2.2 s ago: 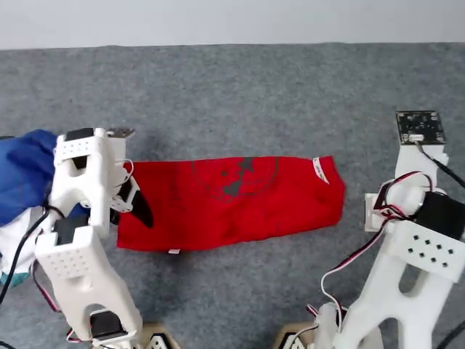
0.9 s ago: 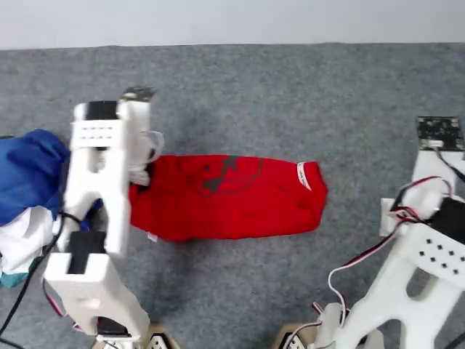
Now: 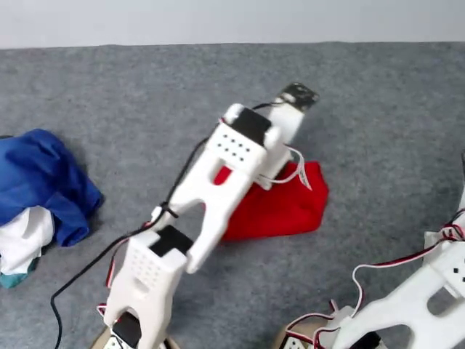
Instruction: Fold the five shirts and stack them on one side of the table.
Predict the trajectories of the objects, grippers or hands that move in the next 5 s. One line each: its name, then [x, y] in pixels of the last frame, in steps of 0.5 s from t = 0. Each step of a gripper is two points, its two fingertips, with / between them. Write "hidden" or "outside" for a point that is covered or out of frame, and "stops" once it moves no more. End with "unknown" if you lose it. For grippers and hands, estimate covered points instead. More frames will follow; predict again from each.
red shirt: [263, 196] [269, 197] [269, 199] [270, 201] [270, 201] [271, 202] [275, 203] [276, 205] [278, 208] [277, 208] [275, 205]
left gripper: [272, 173]/[267, 170] [306, 178]/[301, 174] [296, 170]/[285, 164] [287, 161]/[269, 153] [179, 151]/[163, 147] [147, 157]/[132, 154] stops
right gripper: [447, 249]/[456, 251] [445, 251]/[455, 253] [425, 240]/[434, 241] [405, 229]/[414, 230] [326, 217]/[337, 213] [321, 206]/[332, 203] [347, 186]/[356, 184] [329, 200]/[338, 198] [312, 214]/[320, 211] [281, 186]/[289, 182] [257, 174]/[265, 170]

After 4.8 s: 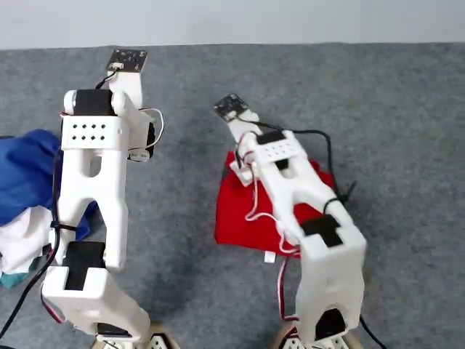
red shirt: [275, 206] [274, 205] [274, 205] [274, 205] [274, 205] [273, 203] [271, 197] stops
left gripper: [147, 158]/[133, 155] [147, 158]/[133, 155] [147, 158]/[133, 155] [147, 158]/[133, 155] [147, 158]/[133, 155] [147, 158]/[133, 155] [147, 158]/[133, 155] [147, 158]/[133, 155] [137, 162]/[122, 160] [109, 173]/[95, 173] [91, 182]/[76, 183]
right gripper: [251, 178]/[259, 174] [264, 169]/[273, 165] [285, 169]/[295, 167] [306, 170]/[317, 169] [312, 175]/[323, 175] [312, 171]/[320, 170] [313, 150]/[320, 148] [314, 153]/[325, 151] [298, 154]/[311, 151] [257, 156]/[269, 152] [240, 161]/[250, 156]

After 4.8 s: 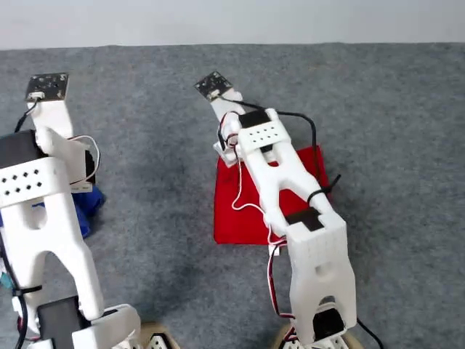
red shirt: [271, 197] [271, 197] [270, 197] [270, 197] [271, 198] [276, 198] [283, 196] [300, 165] [291, 152] stops
left gripper: [91, 182]/[76, 183] [91, 182]/[77, 183] [91, 182]/[77, 183] [92, 183]/[77, 184] [92, 184]/[78, 184] [92, 185]/[78, 184] [92, 185]/[78, 184] [92, 185]/[78, 184] [95, 190]/[81, 189] stops
right gripper: [235, 161]/[244, 157] [248, 160]/[259, 155] [261, 158]/[273, 153] [277, 169]/[296, 165] [288, 188]/[321, 187] [296, 193]/[335, 193] [306, 187]/[341, 188] [331, 156]/[349, 142] [314, 145]/[331, 129] [312, 125]/[336, 124] [302, 147]/[323, 147]

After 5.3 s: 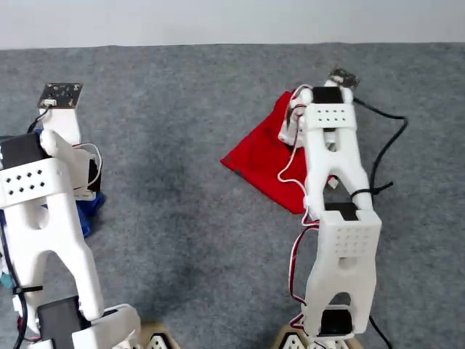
red shirt: [291, 151] [291, 151] [289, 148] [351, 165] [407, 186] [429, 201] [438, 211] [441, 214] stops
left gripper: [96, 190]/[81, 190] [96, 190]/[81, 190] [96, 190]/[81, 190] [96, 190]/[81, 190] [96, 190]/[81, 190] [96, 190]/[81, 190] [96, 190]/[81, 190] [96, 190]/[81, 190] [96, 190]/[81, 190] [93, 191]/[77, 190] [78, 195]/[58, 193]
right gripper: [292, 151]/[318, 161] [285, 155]/[314, 169] [289, 155]/[309, 164] [358, 169]/[375, 176] [423, 189]/[437, 195] [451, 204]/[463, 211] [450, 191]/[463, 198] [433, 190]/[448, 197] [405, 198]/[423, 203] [383, 205]/[402, 210] [377, 211]/[397, 215]

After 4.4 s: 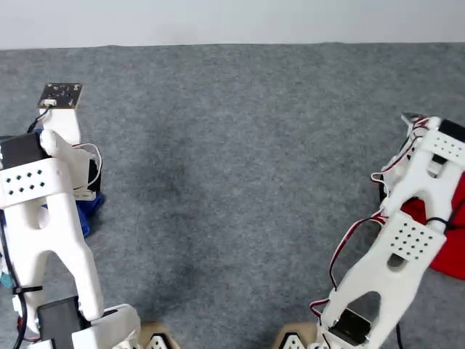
blue shirt: [36, 183] [36, 183] [36, 183] [36, 183] [36, 183] [36, 183] [36, 183] [37, 184] [40, 183] [54, 190] [62, 196]
left gripper: [96, 190]/[81, 190] [81, 194]/[62, 193] [66, 198]/[42, 196] [48, 198]/[29, 195] [46, 175]/[39, 175] [73, 170]/[59, 166] [83, 199]/[50, 187] [68, 204]/[46, 195] [60, 184]/[52, 181] [134, 176]/[126, 172] [148, 197]/[131, 188]
right gripper: [384, 204]/[403, 209] [378, 210]/[398, 214] [372, 216]/[392, 219] [368, 223]/[387, 226] [365, 232]/[384, 234] [363, 238]/[382, 240] [361, 244]/[380, 246] stops

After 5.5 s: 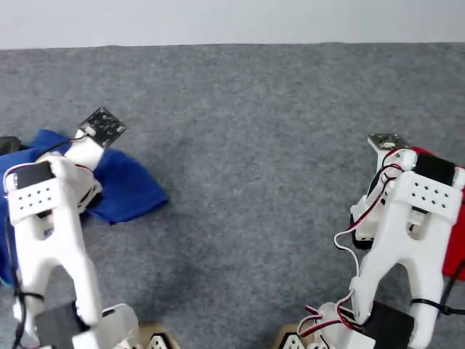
blue shirt: [62, 196] [61, 196] [68, 188] [119, 208] [150, 225] [150, 225] [150, 225] [149, 225] [145, 224] [139, 219] [179, 194]
white shirt: hidden hidden [23, 236] [40, 241] [51, 244] [51, 244] [51, 244] [50, 244] [49, 244] [48, 244] [55, 243]
left gripper: [90, 211]/[77, 202] [82, 206]/[74, 201] [99, 197]/[92, 193] [162, 163]/[150, 169] [149, 174]/[135, 182] [73, 226]/[60, 225] [32, 258]/[19, 259] [25, 265]/[13, 267] [25, 265]/[13, 267] [30, 261]/[17, 263] [83, 247]/[70, 245]
right gripper: [360, 246]/[379, 249] [360, 246]/[379, 249] [360, 246]/[379, 249] [360, 246]/[379, 249] [341, 244]/[360, 244] [311, 241]/[328, 237] [268, 241]/[284, 233] [252, 251]/[266, 243] [250, 251]/[259, 245] [249, 199]/[256, 195] [301, 141]/[308, 138]

